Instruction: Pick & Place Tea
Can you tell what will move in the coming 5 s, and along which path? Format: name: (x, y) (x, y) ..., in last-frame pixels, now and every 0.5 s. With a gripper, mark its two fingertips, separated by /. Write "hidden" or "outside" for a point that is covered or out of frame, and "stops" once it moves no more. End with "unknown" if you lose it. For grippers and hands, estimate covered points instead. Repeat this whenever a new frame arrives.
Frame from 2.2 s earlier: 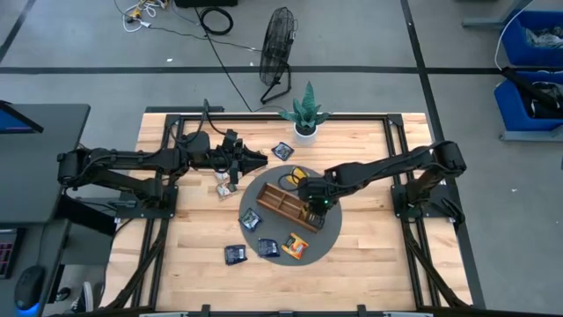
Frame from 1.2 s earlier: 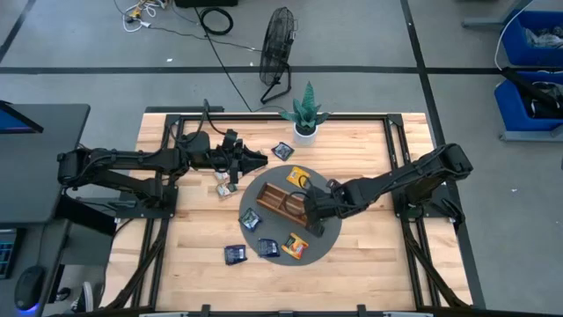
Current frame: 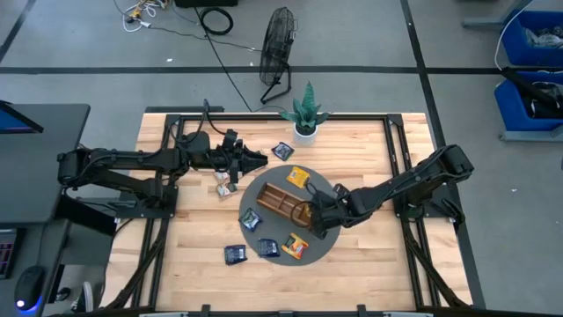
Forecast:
yellow and orange tea packet: (295, 246) (295, 246) (295, 246) (295, 246) (295, 246) (295, 246) (295, 247) (290, 250) (286, 240) (286, 211) (285, 181)
robot's left gripper: (267, 159)/(268, 162) (267, 159)/(267, 163) (267, 161)/(267, 164) (266, 173)/(265, 177) (266, 174)/(264, 179) stops
robot's right gripper: (317, 212)/(319, 208) (315, 222)/(321, 213) (311, 248)/(317, 242) (300, 254)/(308, 256) (301, 245)/(309, 248) (300, 242)/(308, 244) (301, 247)/(306, 248) (300, 248)/(300, 248) (293, 241)/(293, 241) (303, 207)/(303, 207) (299, 179)/(299, 179)

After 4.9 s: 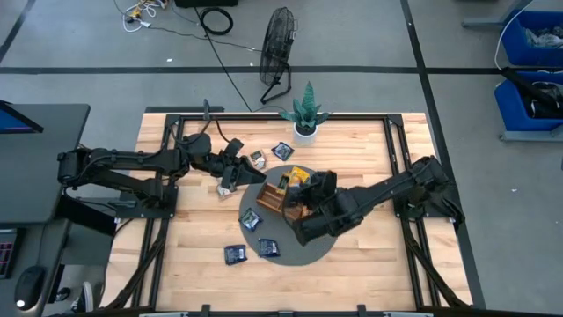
yellow and orange tea packet: (288, 184) (276, 170) (274, 171) (270, 187) (264, 203) (265, 209) stops
robot's left gripper: (266, 178)/(264, 181) (267, 174)/(265, 178) (266, 175)/(265, 177) (263, 184)/(263, 184) (253, 205)/(253, 205) stops
robot's right gripper: (301, 183)/(301, 183) (289, 168)/(289, 168) (284, 168)/(284, 168) (282, 179)/(284, 178) (275, 191)/(280, 184) (262, 199)/(266, 191) (257, 203)/(260, 196) (256, 193)/(260, 185) (258, 202)/(261, 195) (259, 203)/(261, 199) (260, 199)/(261, 199)

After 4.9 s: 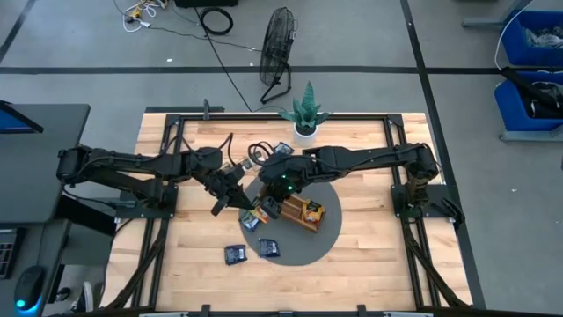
yellow and orange tea packet: (260, 211) (265, 209) (278, 204) (278, 214) (268, 231) (282, 215) (304, 211) (311, 212) stops
robot's left gripper: (253, 208)/(253, 208) (257, 202)/(253, 210) (252, 182)/(248, 191) (240, 164)/(236, 172) (240, 163)/(236, 170) (240, 163)/(236, 171) (241, 158)/(238, 166) (241, 152)/(239, 159) stops
robot's right gripper: (260, 200)/(260, 200) (267, 203)/(267, 203) (278, 193)/(278, 193) (290, 203)/(290, 203) (257, 224)/(257, 224) (282, 210)/(282, 210) (309, 205)/(309, 205) (316, 203)/(316, 203) (317, 201)/(317, 201) (315, 205)/(316, 203) (310, 212)/(315, 207)

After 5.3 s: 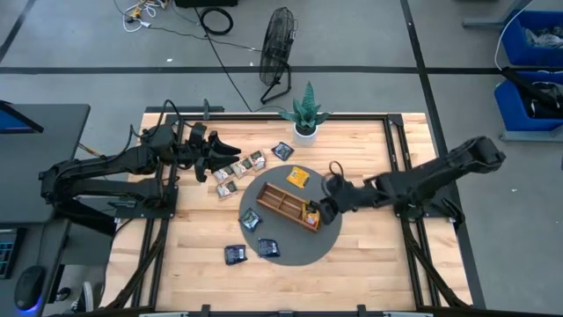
robot's right gripper: (314, 207)/(320, 202) (315, 207)/(321, 203) (313, 212)/(318, 208) (312, 208)/(312, 208) (312, 206)/(312, 206) (316, 210)/(316, 210) (314, 208)/(314, 208) (314, 215)/(315, 213) (311, 208)/(315, 203) (305, 183)/(309, 180) (308, 172)/(312, 167)

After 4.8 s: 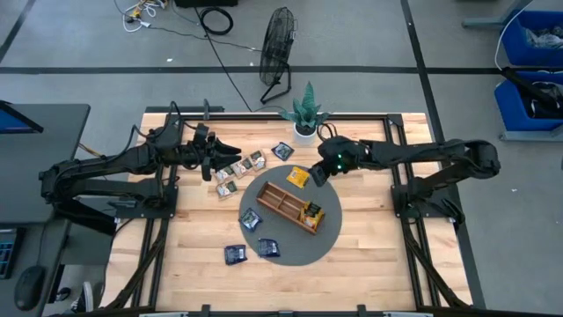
yellow and orange tea packet: (298, 177) (298, 177) (298, 177) (299, 177) (299, 175) (294, 174) (279, 178) (270, 171) (260, 165) (257, 172) (256, 171)
robot's left gripper: (241, 151)/(241, 157) (241, 152)/(241, 158) (241, 154)/(241, 159) (241, 154)/(241, 159) (241, 154)/(241, 159) (241, 154)/(241, 159) (241, 151)/(241, 161) (241, 151)/(241, 163) (241, 159)/(241, 171) (247, 163)/(246, 175) (247, 165)/(246, 176)
robot's right gripper: (308, 171)/(312, 167) (308, 177)/(311, 171) (304, 178)/(308, 168) (306, 182)/(309, 172) (307, 179)/(308, 175) (303, 175)/(303, 175) (289, 178)/(289, 178) (279, 178)/(279, 178) (269, 171)/(269, 171) stops

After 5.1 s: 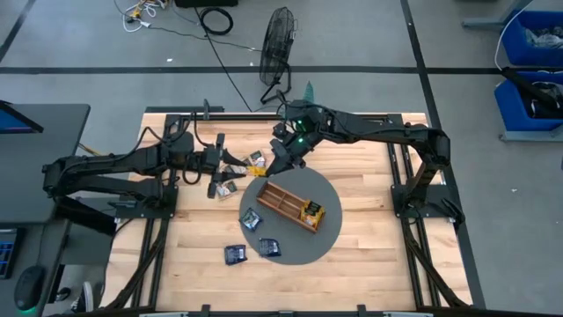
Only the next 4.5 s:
yellow and orange tea packet: (256, 171) (256, 171) (256, 172) (257, 173) (257, 174) (258, 173) (262, 172) (281, 173) (300, 190) hidden
robot's left gripper: (247, 166)/(246, 175) (247, 168)/(247, 169) (245, 176)/(245, 176) (245, 177)/(245, 177) (245, 176)/(245, 176) (246, 173)/(246, 173) (246, 173)/(246, 173) (248, 162)/(247, 166) (248, 155)/(248, 163) (248, 155)/(248, 163)
robot's right gripper: (266, 174)/(266, 174) (266, 174)/(266, 174) (261, 165)/(262, 165) (262, 159)/(263, 154) (266, 174)/(268, 167) (266, 172)/(268, 167) (267, 172)/(267, 171) (294, 175)/(294, 175) (309, 193)/(309, 193) (310, 211)/(310, 211)

